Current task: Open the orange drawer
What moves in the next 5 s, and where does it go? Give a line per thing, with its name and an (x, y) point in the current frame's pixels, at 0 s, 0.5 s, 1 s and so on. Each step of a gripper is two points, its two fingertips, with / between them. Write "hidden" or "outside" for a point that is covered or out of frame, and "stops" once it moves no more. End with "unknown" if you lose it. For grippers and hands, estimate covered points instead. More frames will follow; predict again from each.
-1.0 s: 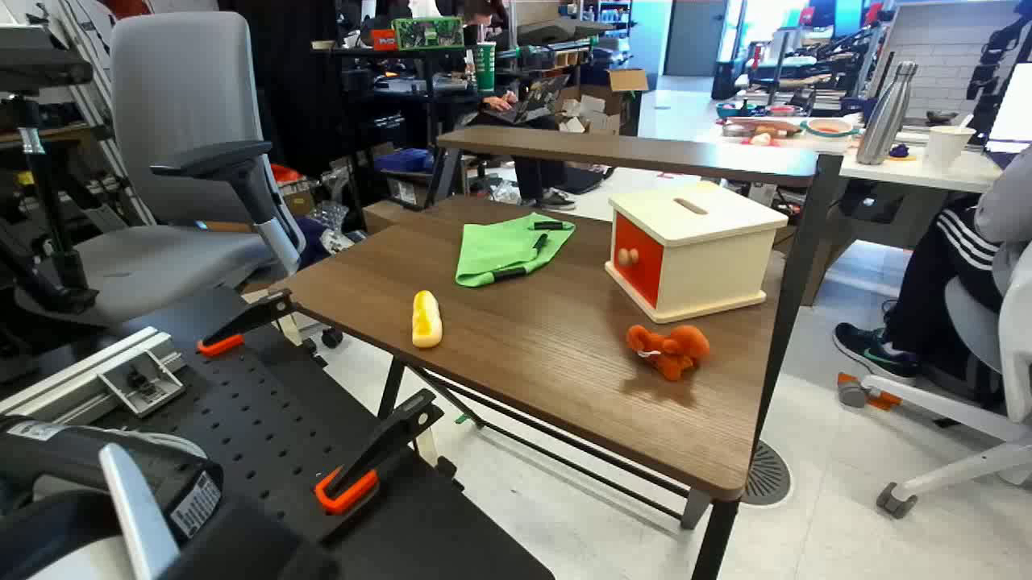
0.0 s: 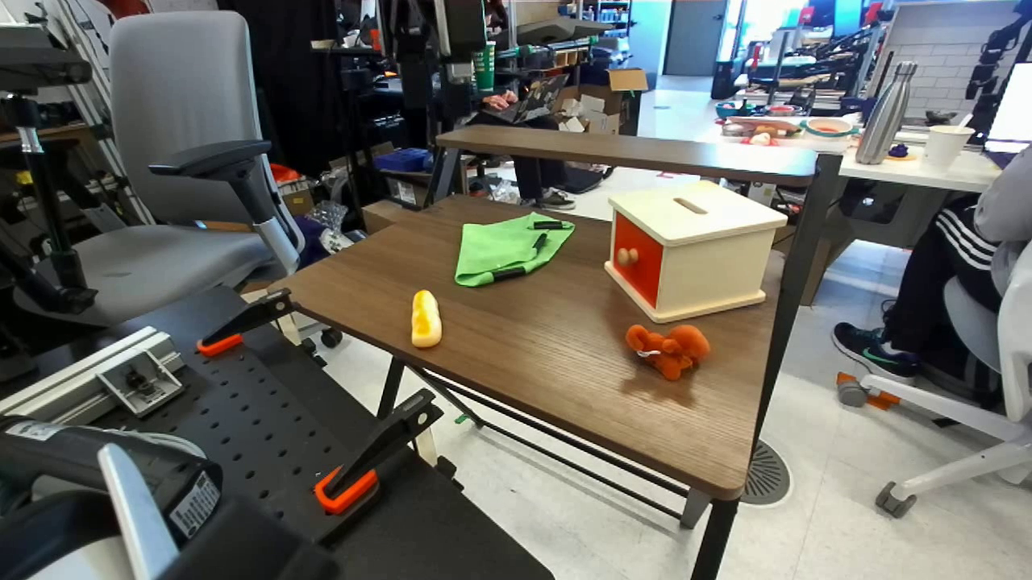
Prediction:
gripper: (457, 116)/(420, 110) (517, 163)/(476, 149) (574, 187)/(527, 170) (602, 221)/(550, 201) (614, 247)/(564, 221) (636, 260)/(588, 232) (646, 284)/(599, 254) (640, 283)/(594, 254) (637, 266)/(594, 238) (643, 267)/(602, 238) (641, 281)/(617, 263)

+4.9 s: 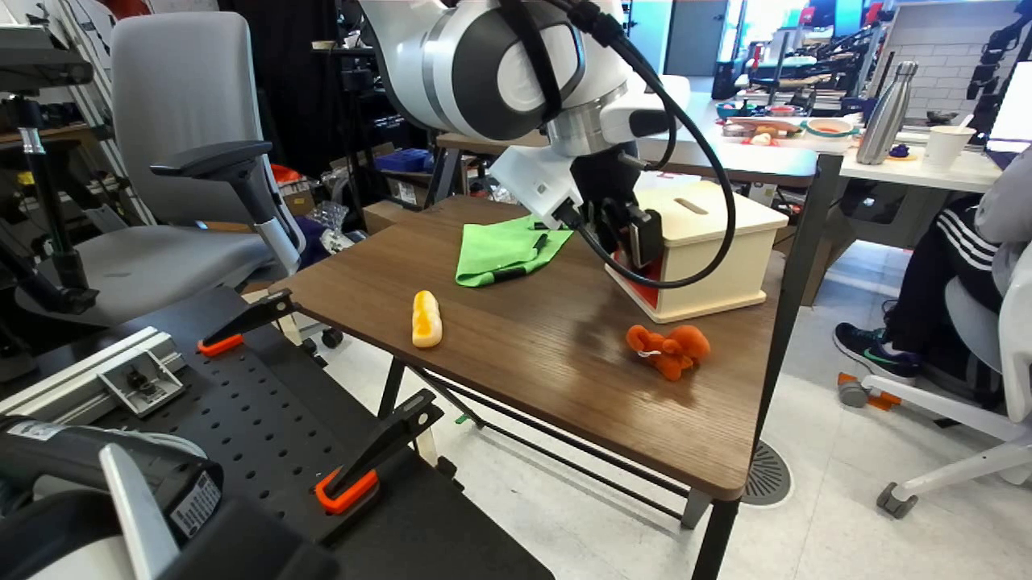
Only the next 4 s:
wooden drawer with orange front: (682, 256) (682, 256) (682, 256) (680, 257) (668, 259) (645, 263) (631, 265) stops
gripper: (642, 278)/(612, 255) (632, 276)/(620, 267) (632, 276)/(620, 267) (629, 277)/(617, 268) (617, 280)/(605, 271) (587, 288)/(576, 279) (565, 304)/(549, 291) (561, 334)/(526, 300) (546, 303)/(509, 270)

